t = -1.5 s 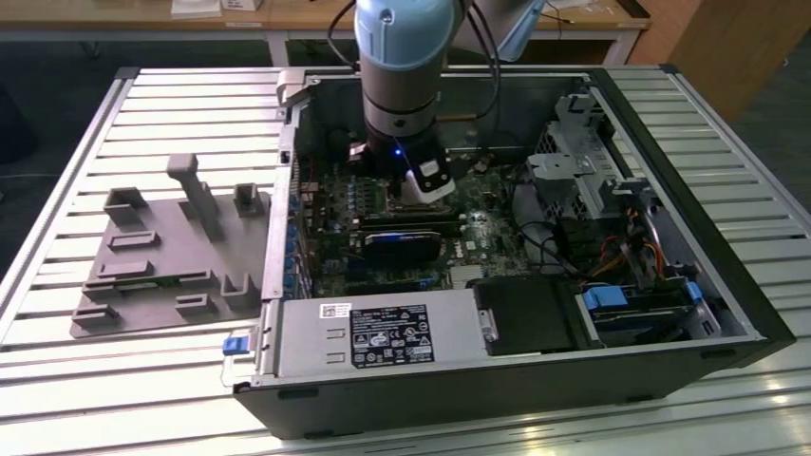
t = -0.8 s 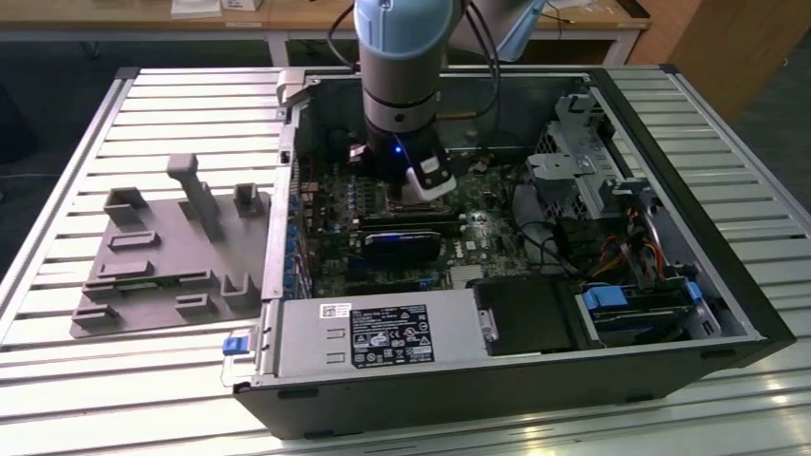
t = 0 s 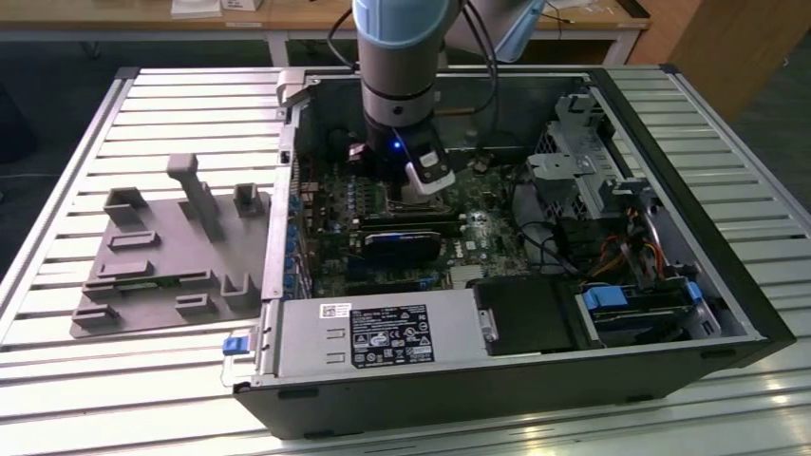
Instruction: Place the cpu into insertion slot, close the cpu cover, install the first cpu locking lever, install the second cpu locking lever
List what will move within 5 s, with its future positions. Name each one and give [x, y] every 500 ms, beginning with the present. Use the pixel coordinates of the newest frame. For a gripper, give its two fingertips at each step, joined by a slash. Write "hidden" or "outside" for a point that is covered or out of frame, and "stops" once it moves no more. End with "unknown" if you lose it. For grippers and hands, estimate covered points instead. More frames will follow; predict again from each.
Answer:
gripper: [397, 197]/[397, 197] [397, 197]/[397, 197] [397, 197]/[397, 197] [397, 196]/[397, 196] [397, 194]/[397, 194] [402, 195]/[402, 195] [411, 195]/[411, 195] [414, 193]/[414, 193] [415, 187]/[414, 187] [415, 182]/[415, 182] [416, 178]/[415, 178]

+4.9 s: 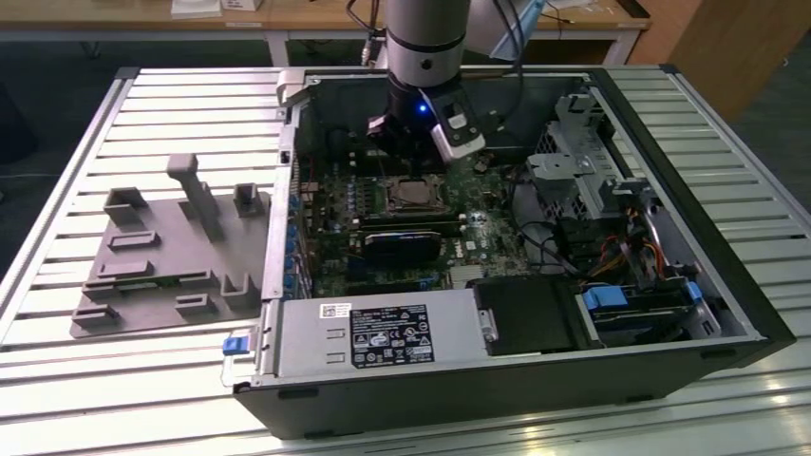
gripper: [416, 179]/[415, 179] [416, 178]/[415, 178] [416, 178]/[415, 178] [416, 178]/[415, 178] [411, 178]/[411, 178] [402, 179]/[402, 179] [394, 179]/[394, 179] [387, 179]/[387, 179] [379, 180]/[379, 180] [374, 179]/[373, 179] [370, 173]/[370, 173]

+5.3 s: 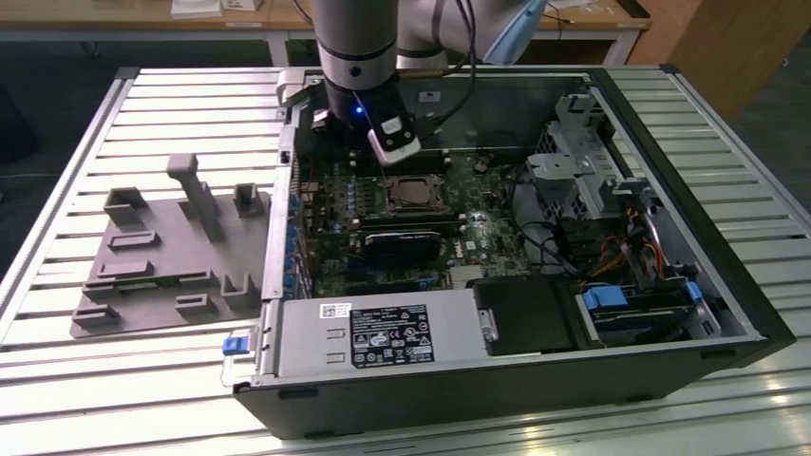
metal cpu locking lever: [380, 163] [381, 163] [382, 163] [383, 163] [384, 162] [388, 163] [393, 165] [399, 167] [404, 168] stops
gripper: [370, 168]/[369, 168] [369, 163]/[369, 163] [369, 159]/[368, 159] [369, 158]/[369, 158] [372, 158]/[372, 158] [378, 158]/[378, 158] [384, 159]/[384, 159] [389, 159]/[389, 159] [394, 159]/[394, 159] [400, 159]/[400, 159] [405, 158]/[405, 158]

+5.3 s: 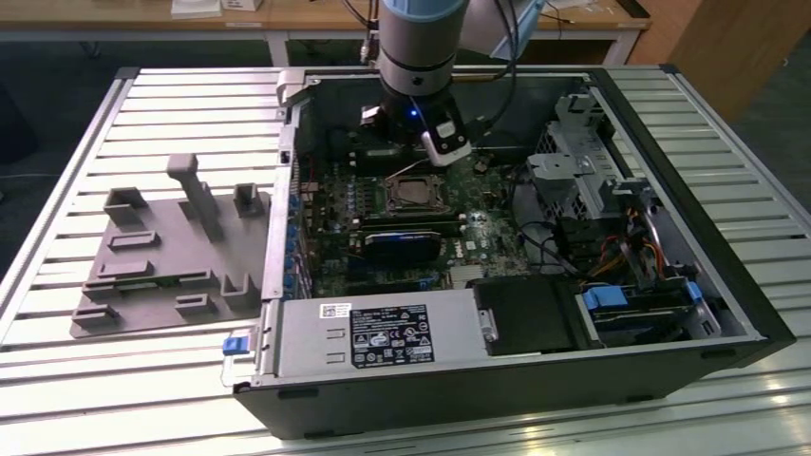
gripper: [408, 158]/[407, 158] [408, 158]/[408, 158] [409, 160]/[409, 160] [410, 163]/[410, 163] [412, 165]/[412, 165] [414, 164]/[414, 164] [415, 164]/[415, 164] [418, 165]/[417, 165] stops

